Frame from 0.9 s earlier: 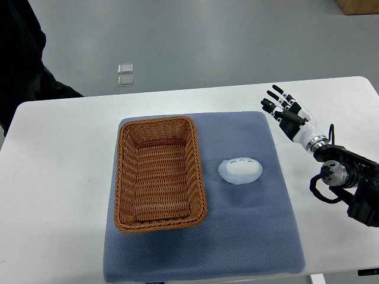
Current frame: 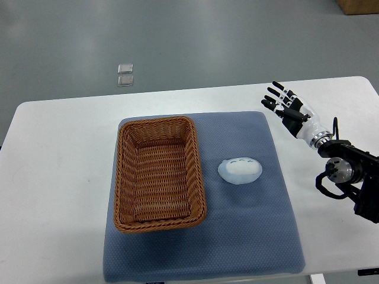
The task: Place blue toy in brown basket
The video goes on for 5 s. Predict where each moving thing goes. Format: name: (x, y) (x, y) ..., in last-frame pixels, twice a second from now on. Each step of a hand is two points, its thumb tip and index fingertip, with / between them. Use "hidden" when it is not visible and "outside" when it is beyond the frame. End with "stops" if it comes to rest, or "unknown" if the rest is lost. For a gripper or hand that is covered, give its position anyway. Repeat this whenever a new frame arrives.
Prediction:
pale blue plush toy: (240, 170) (240, 170) (240, 170) (240, 170) (240, 170) (242, 170) (241, 157) (222, 129) (189, 127) (171, 151) (168, 162)
white and black robot hand: (263, 103)/(265, 96) (255, 112)/(259, 103) (254, 131)/(250, 114) (259, 158)/(241, 128) (255, 181)/(229, 144) (248, 181)/(228, 155) (242, 165)/(228, 147) (223, 136)/(209, 120) (191, 136)/(173, 122) (176, 161)/(152, 147) (202, 123)/(187, 91)

